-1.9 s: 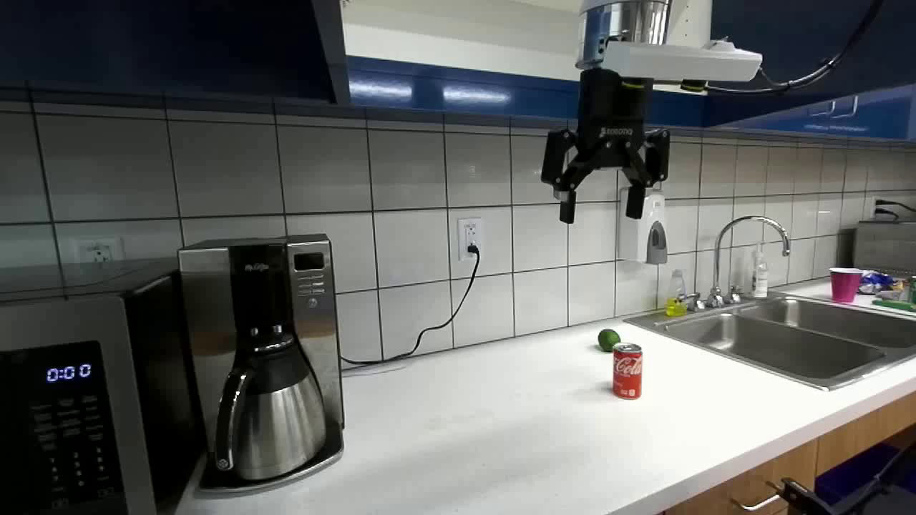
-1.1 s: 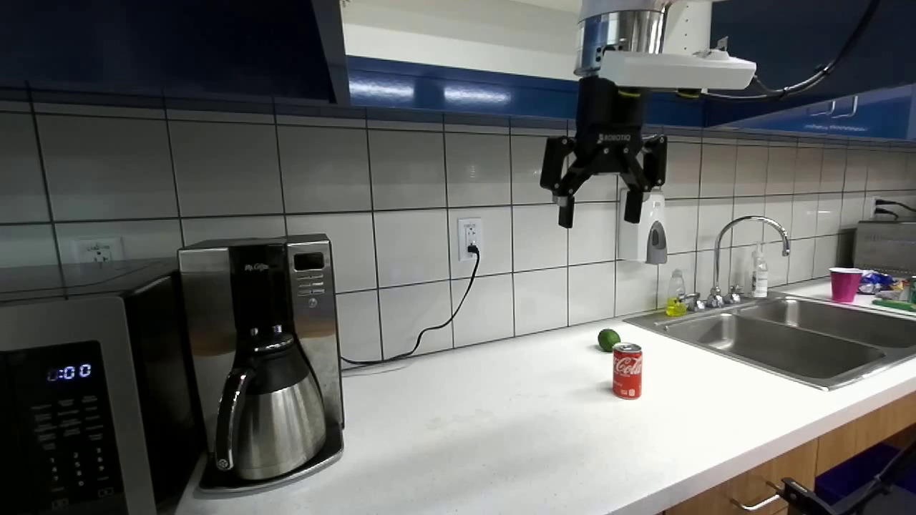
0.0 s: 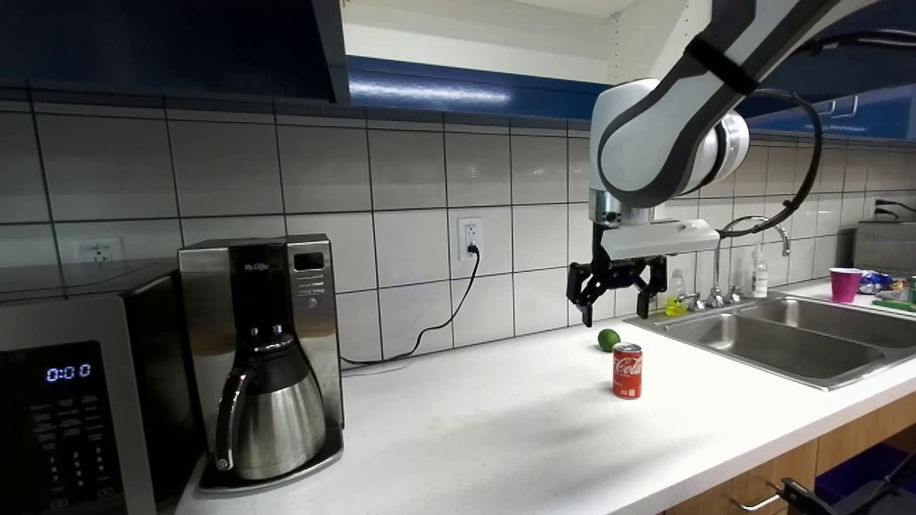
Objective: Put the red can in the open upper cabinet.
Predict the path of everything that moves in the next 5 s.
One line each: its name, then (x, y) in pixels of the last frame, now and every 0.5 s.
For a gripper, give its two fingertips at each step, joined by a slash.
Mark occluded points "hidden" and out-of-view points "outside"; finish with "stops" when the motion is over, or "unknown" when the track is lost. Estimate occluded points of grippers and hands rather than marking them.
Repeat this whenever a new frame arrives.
gripper: (638, 315)/(589, 324) (653, 340)/(605, 347) (671, 364)/(623, 370) (696, 370)/(648, 376) (702, 367)/(654, 375) (686, 362)/(640, 370) (670, 369)/(626, 375) (656, 371)/(613, 376) (652, 370)/(610, 376) (651, 369)/(609, 374) (640, 370)/(612, 374)

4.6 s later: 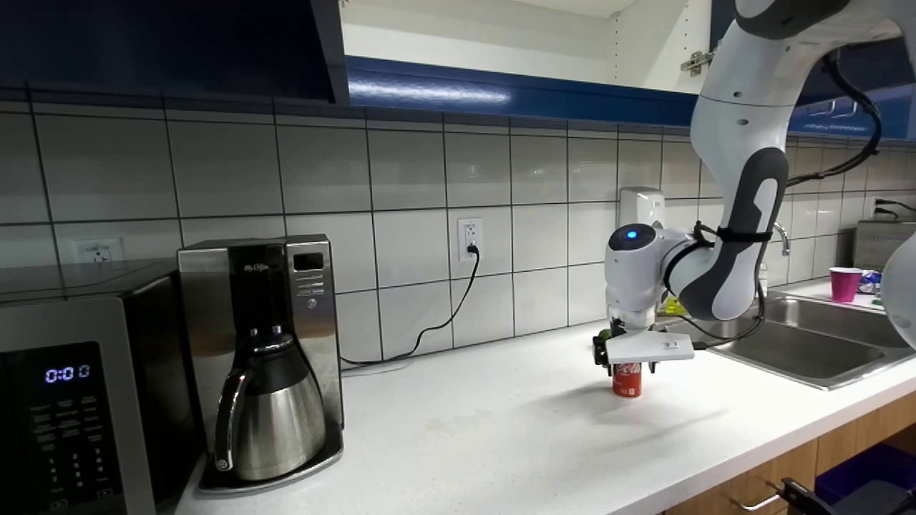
red soda can: (627, 370) (618, 362) (608, 354) (597, 341) (574, 309) (572, 231) (563, 140) (557, 70) (557, 13) (550, 0) (541, 3)
gripper: (649, 369)/(610, 374) (640, 370)/(612, 373) (632, 367)/(604, 370) (610, 345)/(581, 349) (590, 310)/(559, 315) (590, 232)/(557, 238) (580, 142)/(544, 149) (573, 73)/(536, 79) (575, 14)/(538, 18) (569, 0)/(533, 5) (558, 2)/(525, 8)

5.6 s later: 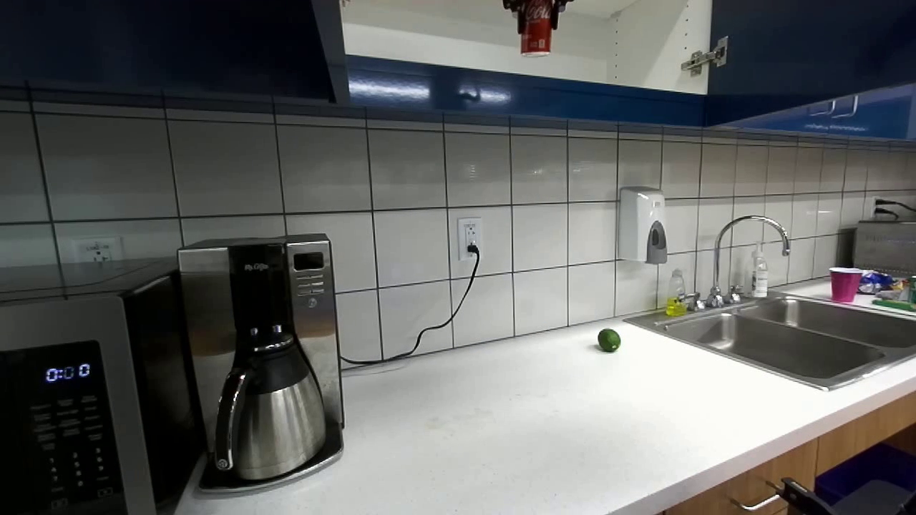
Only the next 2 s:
red soda can: (537, 27) (533, 49) stops
gripper: (553, 26)/(522, 31) (548, 54)/(519, 58) (548, 56)/(517, 62) (553, 48)/(509, 55) (557, 31)/(509, 37)

